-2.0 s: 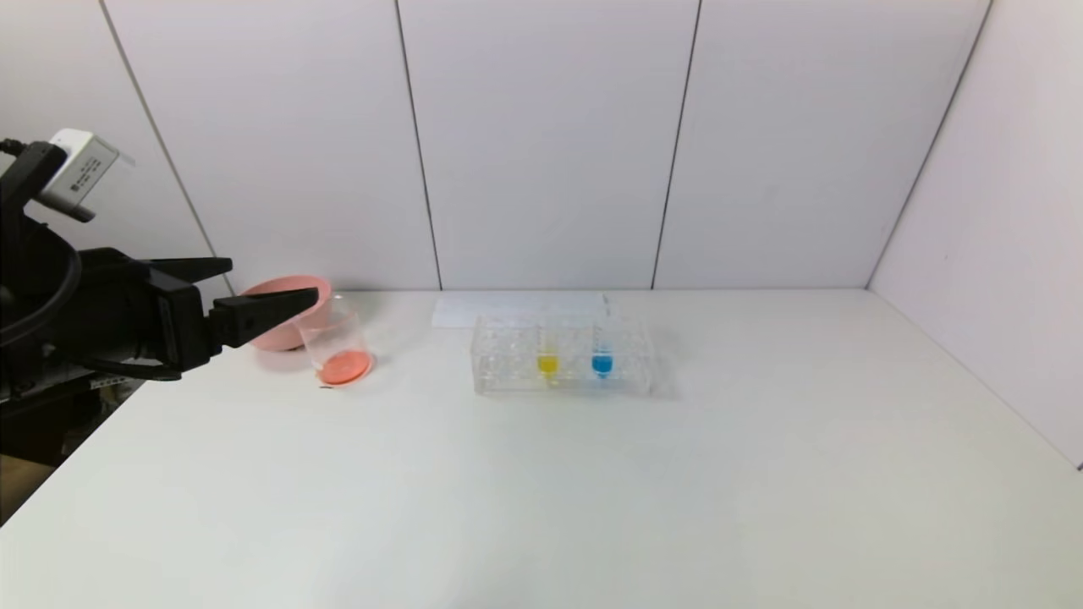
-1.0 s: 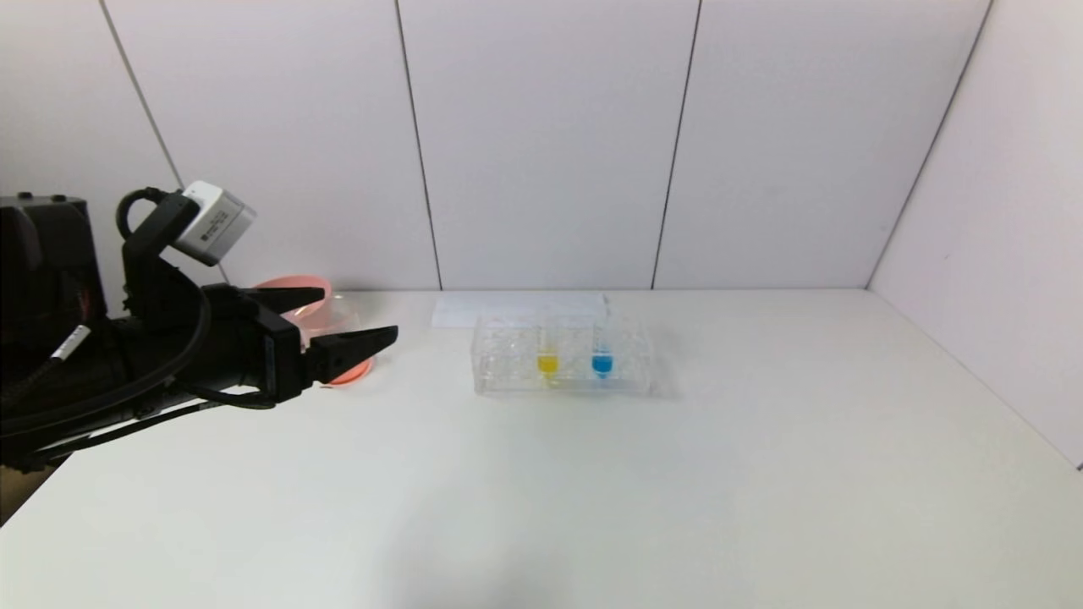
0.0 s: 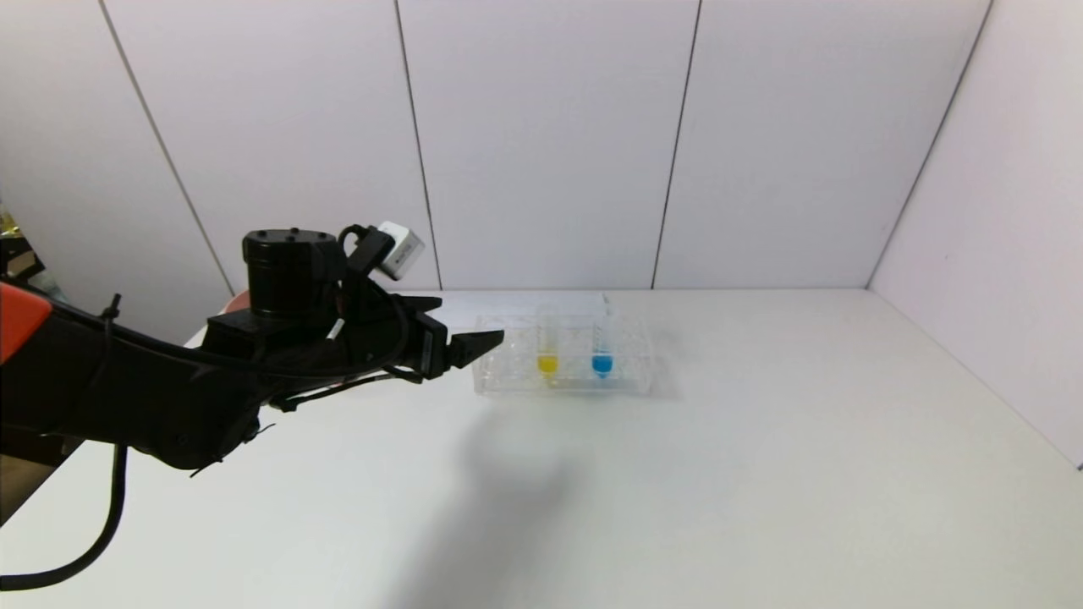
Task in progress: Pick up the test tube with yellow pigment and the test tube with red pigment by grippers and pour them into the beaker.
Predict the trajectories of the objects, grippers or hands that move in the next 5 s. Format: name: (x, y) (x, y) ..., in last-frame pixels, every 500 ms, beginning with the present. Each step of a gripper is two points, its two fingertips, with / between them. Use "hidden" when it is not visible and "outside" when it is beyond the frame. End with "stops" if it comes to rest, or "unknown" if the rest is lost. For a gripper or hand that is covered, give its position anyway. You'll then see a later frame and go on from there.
robot's left gripper: (434, 306)/(491, 334) (481, 313)/(536, 341) (498, 314)/(553, 340) (515, 319)/(576, 341) (524, 317)/(589, 337) (522, 318)/(587, 337) (520, 316)/(585, 333) stops

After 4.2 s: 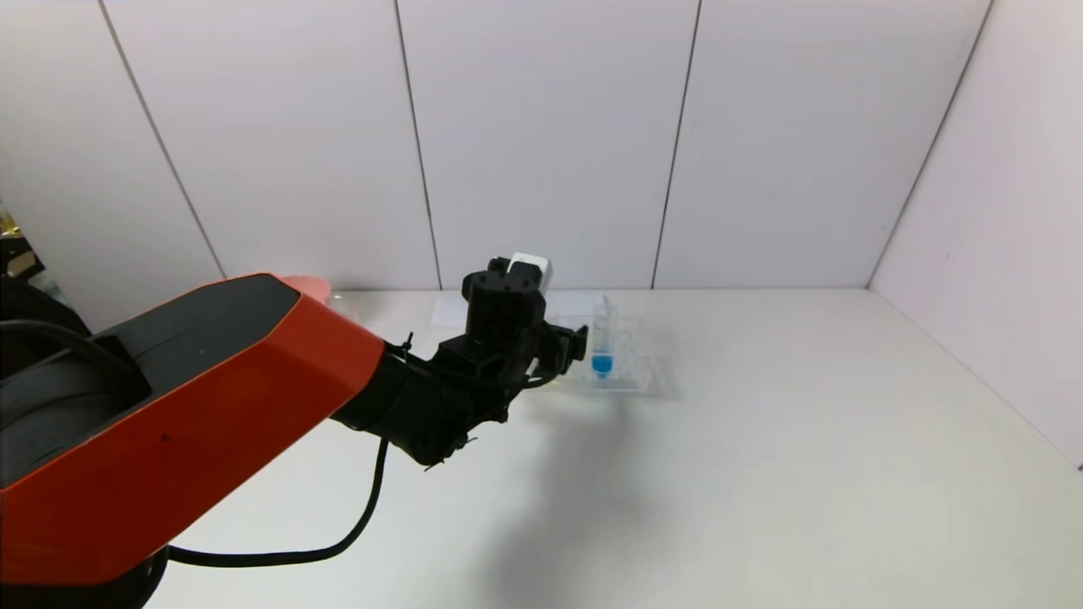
robot's left gripper: (516, 313)/(582, 329) (512, 312)/(579, 325) (521, 315)/(588, 327) (523, 317)/(589, 328) (528, 318)/(584, 327) (547, 324)/(563, 327) (547, 324)/(563, 327) (547, 315)/(563, 317) (545, 302)/(562, 304) (544, 280)/(562, 283) (540, 260)/(558, 263)

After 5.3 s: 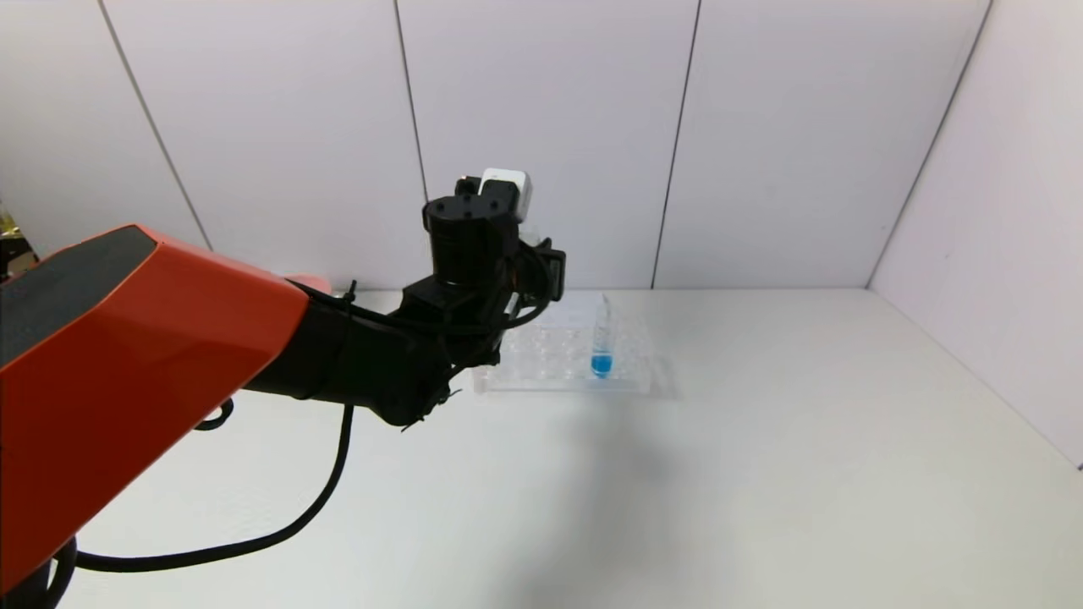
test tube with yellow pigment: (526, 267) (494, 244) (447, 225) (393, 220) (340, 216) (278, 228) (250, 250) (211, 269) (215, 279) (222, 287) (229, 294)
robot's left gripper: (525, 240)/(544, 243) (494, 218)/(513, 221) (445, 201)/(465, 203) (389, 200)/(409, 201) (330, 195)/(351, 195) (265, 207)/(286, 206) (236, 232)/(257, 231) (198, 251)/(221, 250) (210, 264)/(231, 264) (221, 262)/(242, 264) (229, 281)/(247, 284)

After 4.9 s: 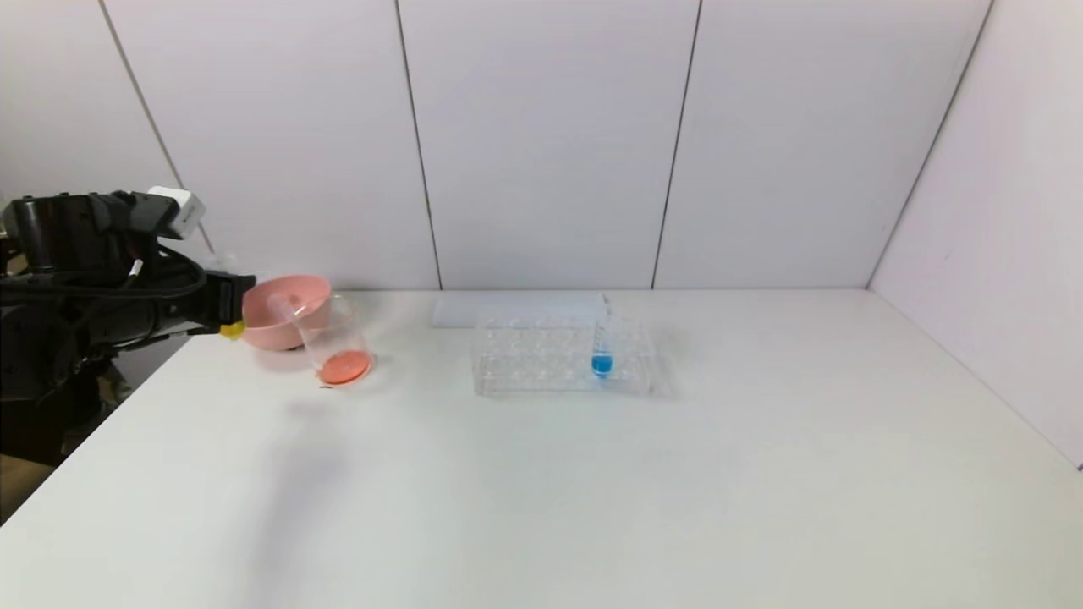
robot's left gripper: (228, 278)/(247, 281) (233, 274)/(251, 279) (238, 275)/(255, 282) (246, 269)/(262, 277) (250, 278)/(262, 289) (252, 275)/(263, 288) (247, 278)/(255, 292) (249, 278)/(254, 293) (250, 278)/(254, 294) (252, 284)/(253, 301) (255, 288)/(255, 304)

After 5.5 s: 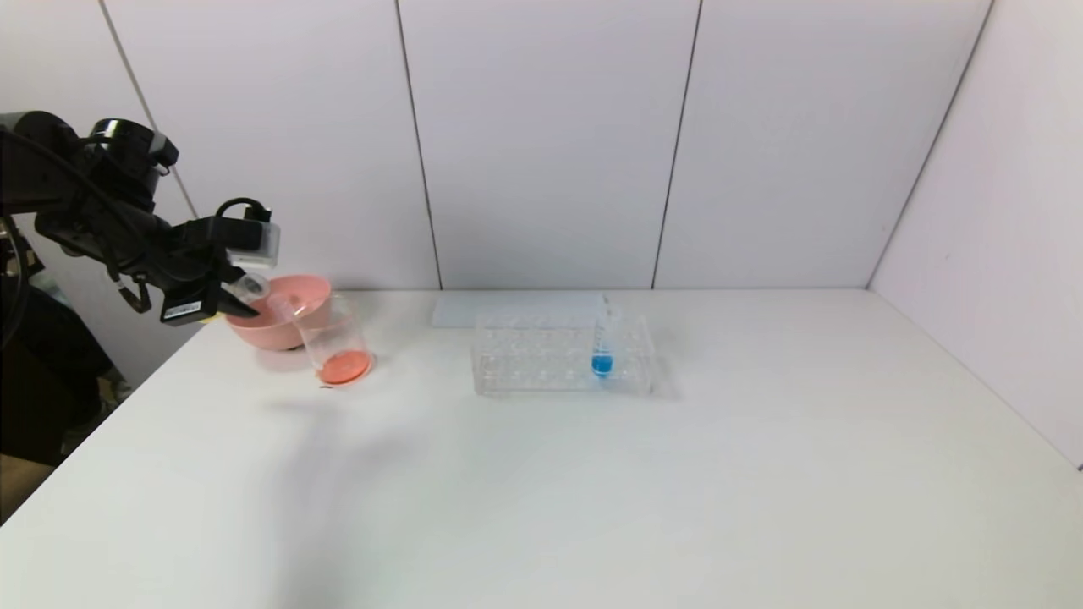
test tube with yellow pigment: (233, 294) (239, 298) (242, 298) (246, 298) (252, 298) stops
robot's left gripper: (254, 293)/(252, 310) (260, 297)/(258, 314) (262, 297)/(259, 314) (263, 300)/(260, 317) (273, 301)/(271, 317) (275, 299)/(273, 315) (275, 294)/(273, 310) (273, 293)/(270, 309) stops

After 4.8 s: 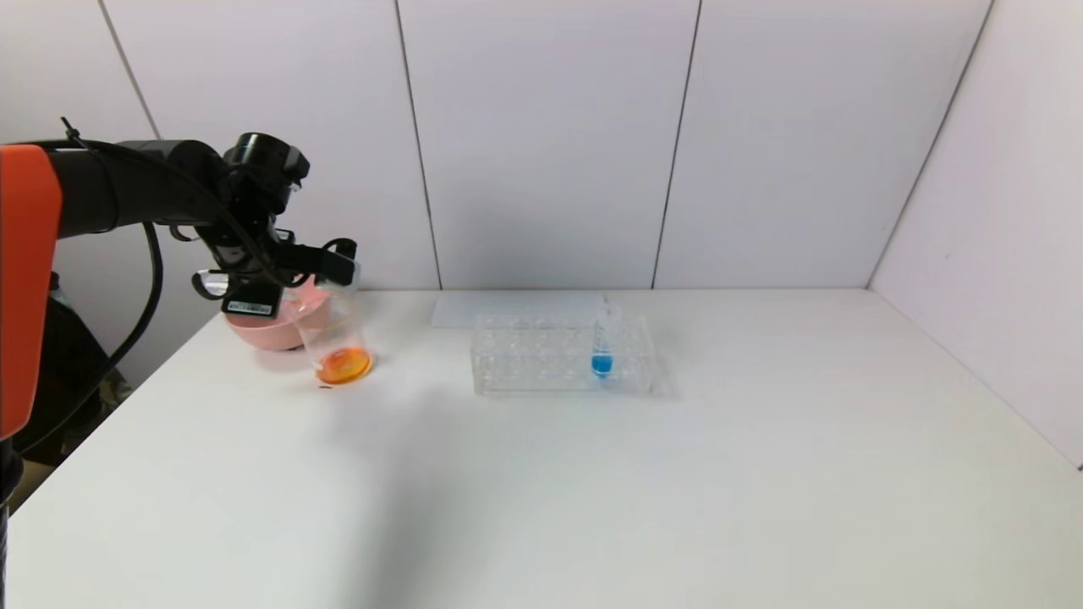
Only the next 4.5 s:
test tube with yellow pigment: (255, 291) (255, 291) (255, 291) (252, 286) (252, 262) (259, 224) (262, 208) (262, 201) (256, 232) (273, 258)
robot's left gripper: (274, 285)/(270, 301) (272, 284)/(269, 301) (272, 284)/(269, 301) (270, 282)/(266, 299) (273, 258)/(274, 276) (271, 209)/(282, 223) (255, 174)/(273, 181) (253, 181)/(271, 181) (247, 215)/(264, 214) (263, 242)/(278, 241)

